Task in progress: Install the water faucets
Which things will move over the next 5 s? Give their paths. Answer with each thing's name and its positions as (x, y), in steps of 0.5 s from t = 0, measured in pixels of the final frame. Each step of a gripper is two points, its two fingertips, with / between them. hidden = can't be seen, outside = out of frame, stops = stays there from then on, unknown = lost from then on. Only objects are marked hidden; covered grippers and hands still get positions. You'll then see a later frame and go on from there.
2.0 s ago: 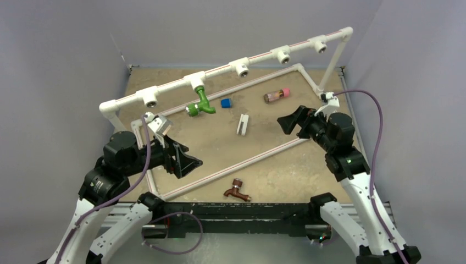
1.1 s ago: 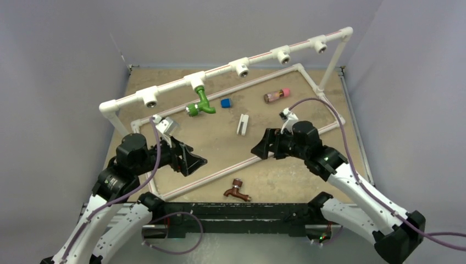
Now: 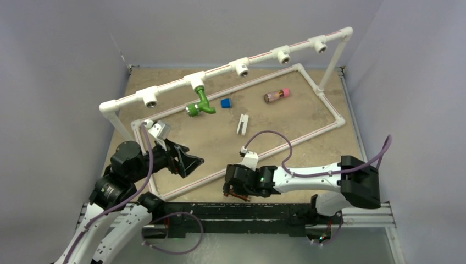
brown faucet: (237, 191) (236, 190) (235, 190) (232, 190) (229, 191) (223, 200) (216, 211) (210, 214) (208, 214) (208, 214) (212, 212)
robot's left gripper: (190, 149)/(203, 158) (189, 149)/(202, 159) (189, 149)/(202, 158) (190, 152)/(203, 159) (193, 160)/(205, 160) (209, 171)/(215, 172) (211, 186)/(209, 189) (206, 195)/(202, 198) (204, 198)/(202, 199) (203, 200)/(202, 201) (207, 197)/(207, 197)
robot's right gripper: (226, 187)/(243, 189) (231, 186)/(241, 188) (231, 187)/(239, 188) (223, 178)/(230, 176) (223, 190)/(225, 181) (222, 214)/(218, 204) (222, 226)/(215, 218) (215, 226)/(207, 218) (211, 227)/(203, 219) (210, 228)/(202, 219) (220, 224)/(209, 206)

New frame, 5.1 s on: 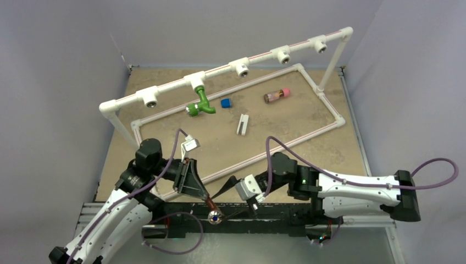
brown faucet: (213, 211) (219, 196) (220, 178) (219, 174) (218, 172) (218, 171) (218, 171) (218, 171) (229, 159) (253, 127) (280, 102)
robot's left gripper: (208, 195)/(208, 196) (210, 183)/(211, 184) (208, 170)/(208, 169) (205, 164)/(205, 163) (204, 165)/(202, 163) (205, 165)/(204, 164) (205, 165)/(203, 164) (205, 165)/(203, 164) (205, 165)/(203, 160) (197, 132)/(202, 137) (180, 79)/(196, 82)
robot's right gripper: (222, 221)/(212, 201) (233, 200)/(232, 181) (231, 191)/(232, 174) (224, 186)/(227, 167) (222, 181)/(225, 165) (221, 181)/(223, 167) (221, 180)/(223, 168) (222, 177)/(222, 173) (232, 167)/(233, 163) (253, 137)/(256, 134) (279, 106)/(283, 105)

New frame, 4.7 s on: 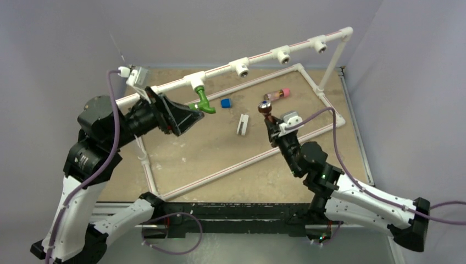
brown faucet: (267, 113) (291, 94) (317, 81) (335, 70) (333, 65) (331, 59) stops
robot's left gripper: (190, 106)/(202, 111) (176, 63)/(193, 63) (168, 45)/(186, 43) (163, 45)/(178, 42) (169, 51)/(183, 50) (173, 59)/(187, 58) stops
robot's right gripper: (266, 119)/(270, 118) (290, 99)/(293, 99) (324, 82)/(328, 83) (332, 77)/(335, 77) (330, 73)/(334, 73) (329, 68)/(333, 67) (328, 64)/(331, 63) (327, 68)/(331, 67) (326, 68)/(329, 67) (329, 66)/(332, 65) (328, 65)/(331, 64)

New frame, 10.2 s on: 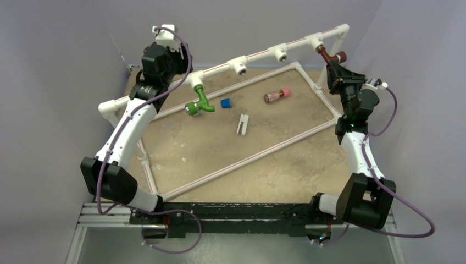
robot's right gripper: (329, 63)/(327, 65) (328, 62)/(328, 64) (326, 63)/(326, 64) (326, 63)/(324, 65) (327, 62)/(324, 65) (323, 60)/(316, 67) (322, 69)/(318, 77) (325, 79)/(333, 85) (328, 84)/(344, 83) (330, 85)/(351, 78) (327, 78)/(346, 69)

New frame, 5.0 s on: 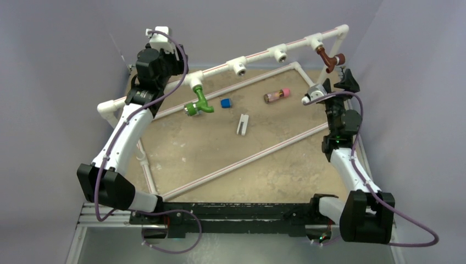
brown faucet: (331, 58) (329, 59) (329, 59) (329, 57) (328, 54) (325, 53) (323, 55) (320, 58) stops
robot's left gripper: (169, 56)/(185, 57) (169, 56)/(185, 56) (169, 56)/(185, 57) (169, 56)/(184, 56) (168, 56)/(184, 56) (168, 55)/(183, 55) (167, 55)/(183, 56) (164, 56)/(179, 56) (164, 57)/(180, 58) (163, 55)/(181, 55) (157, 20)/(178, 22)
robot's right gripper: (327, 78)/(346, 69) (334, 65)/(348, 55) (332, 66)/(339, 59) (333, 62)/(335, 60) (331, 60)/(334, 58) (326, 60)/(330, 58) (322, 62)/(326, 61) (310, 64)/(312, 64) (301, 67)/(302, 68) (309, 72)/(320, 74) (323, 68)/(345, 69)

